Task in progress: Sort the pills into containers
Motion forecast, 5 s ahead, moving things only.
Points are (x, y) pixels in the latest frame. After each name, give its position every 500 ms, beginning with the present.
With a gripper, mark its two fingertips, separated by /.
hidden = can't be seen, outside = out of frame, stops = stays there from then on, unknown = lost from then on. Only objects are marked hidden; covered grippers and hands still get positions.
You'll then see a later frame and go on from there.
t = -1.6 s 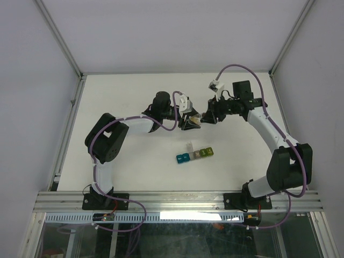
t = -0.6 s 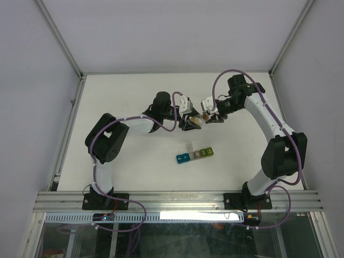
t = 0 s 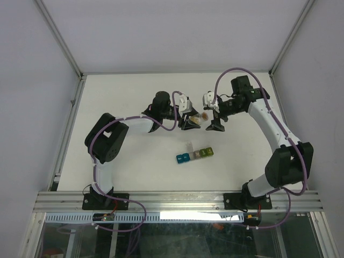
small orange bottle cap: (205, 116) (205, 116) (204, 116) (204, 116) (204, 116) (204, 116) (205, 117) (215, 115) hidden hidden (218, 125)
robot's right gripper: (206, 129)/(204, 110) (208, 119)/(215, 108) (207, 116)/(214, 108) (204, 120)/(212, 111) (201, 120)/(207, 114) (202, 121)/(205, 115) (206, 121)/(204, 114) (214, 120)/(214, 113) (218, 121)/(222, 118) (215, 126)/(223, 121) (216, 118)/(225, 112)

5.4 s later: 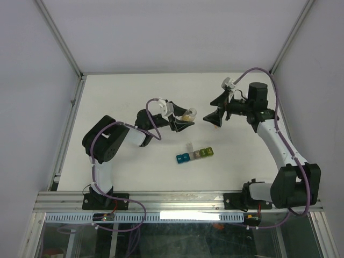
clear pill bottle: (189, 116) (189, 115) (189, 115) (189, 115) (193, 136) (195, 154) (192, 156) (189, 158) (183, 158) stops
robot's left gripper: (192, 113)/(194, 122) (192, 113)/(195, 121) (192, 113)/(195, 121) (192, 114)/(195, 122) (200, 135)/(204, 143) (178, 136)/(183, 144) (192, 152)/(195, 162) (189, 158)/(191, 168) (180, 160)/(183, 169) (178, 157)/(181, 165) (180, 156)/(183, 164)
robot's right gripper: (203, 118)/(210, 104) (190, 118)/(198, 107) (186, 118)/(193, 110) (196, 116)/(204, 105) (216, 109)/(225, 100) (216, 109)/(225, 101) (216, 110)/(225, 102) (215, 110)/(224, 102) (215, 114)/(223, 107) stops

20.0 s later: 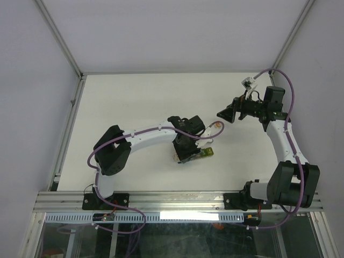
clear pill bottle: (183, 155) (183, 155) (184, 156) (183, 155) (183, 156) (182, 156) (181, 156) (182, 156) (186, 151) (180, 136) (186, 117)
robot's left gripper: (181, 154)/(184, 162) (180, 153)/(184, 161) (181, 155)/(184, 163) (180, 155)/(183, 163) (181, 155)/(184, 163) (180, 155)/(183, 164) (179, 155)/(182, 163) (182, 153)/(185, 161) (188, 146)/(190, 156) (185, 130)/(186, 142) (192, 110)/(193, 122)
robot's right gripper: (217, 114)/(227, 107) (218, 114)/(227, 107) (218, 114)/(227, 107) (218, 114)/(227, 107) (218, 114)/(227, 107) (218, 114)/(227, 107) (218, 114)/(227, 107) (218, 114)/(227, 106) (218, 122)/(227, 107) (220, 131)/(222, 113) (220, 129)/(219, 114)

